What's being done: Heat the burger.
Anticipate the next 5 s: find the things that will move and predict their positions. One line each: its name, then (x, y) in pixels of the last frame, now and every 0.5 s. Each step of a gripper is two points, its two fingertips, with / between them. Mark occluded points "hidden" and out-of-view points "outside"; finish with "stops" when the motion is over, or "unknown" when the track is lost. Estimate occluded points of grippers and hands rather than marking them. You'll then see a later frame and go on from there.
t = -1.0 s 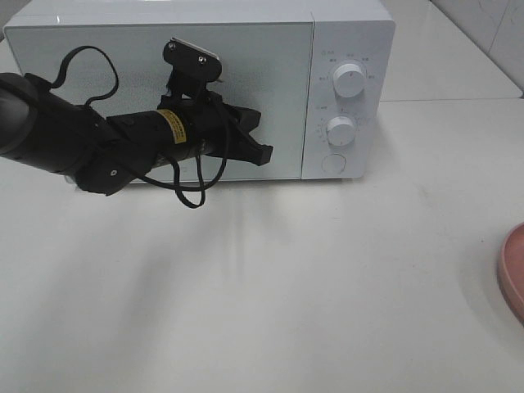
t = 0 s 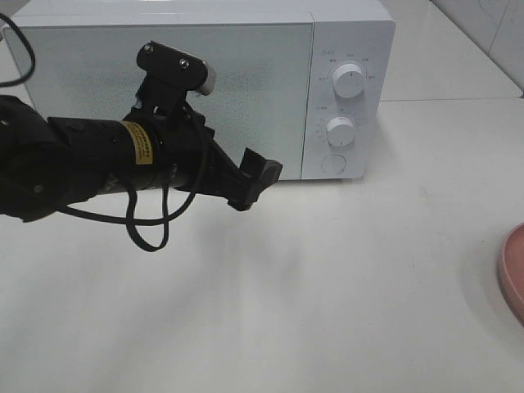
black robot gripper: (279, 167)/(223, 142) (150, 230)/(87, 189) outside outside outside outside outside outside outside outside outside

